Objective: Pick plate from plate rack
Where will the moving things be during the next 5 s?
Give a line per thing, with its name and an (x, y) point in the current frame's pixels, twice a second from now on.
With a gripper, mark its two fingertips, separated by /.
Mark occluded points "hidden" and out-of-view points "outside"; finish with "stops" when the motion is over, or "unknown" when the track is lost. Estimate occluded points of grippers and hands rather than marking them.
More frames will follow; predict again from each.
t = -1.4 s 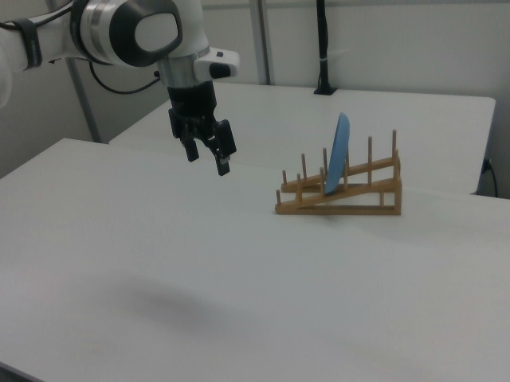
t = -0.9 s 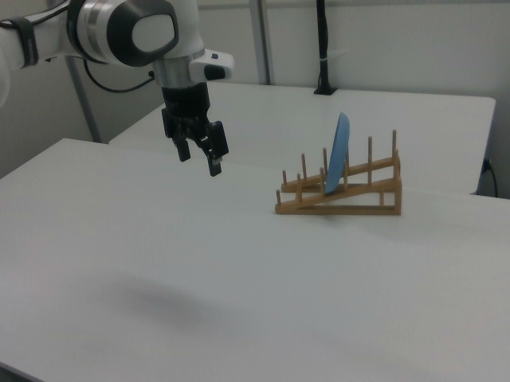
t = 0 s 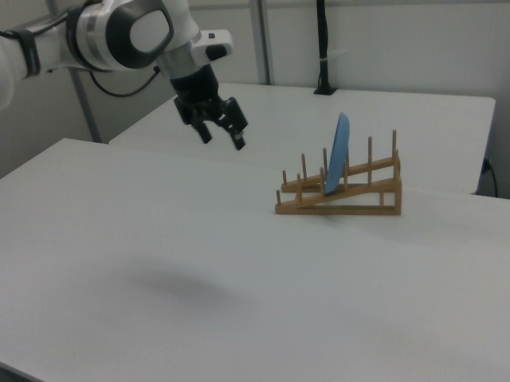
blue plate: (338, 154) (338, 154) (338, 154) (337, 149) (334, 122) (330, 95) (297, 99) (214, 156) (178, 200) (177, 235) (176, 256)
black robot gripper: (207, 141)/(241, 147) (257, 136)/(281, 143) (306, 132)/(321, 139) (346, 124)/(353, 131) (343, 104)/(348, 109) (339, 84)/(344, 87) (310, 94)/(314, 96) (238, 157)/(244, 158) (209, 202)/(215, 203) (209, 236)/(217, 238) (202, 242)/(216, 245)

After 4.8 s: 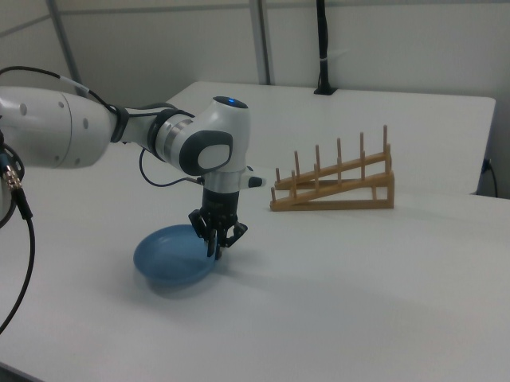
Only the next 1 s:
black robot gripper: (210, 255)/(218, 258) (191, 222)/(213, 228) (173, 189)/(208, 198)

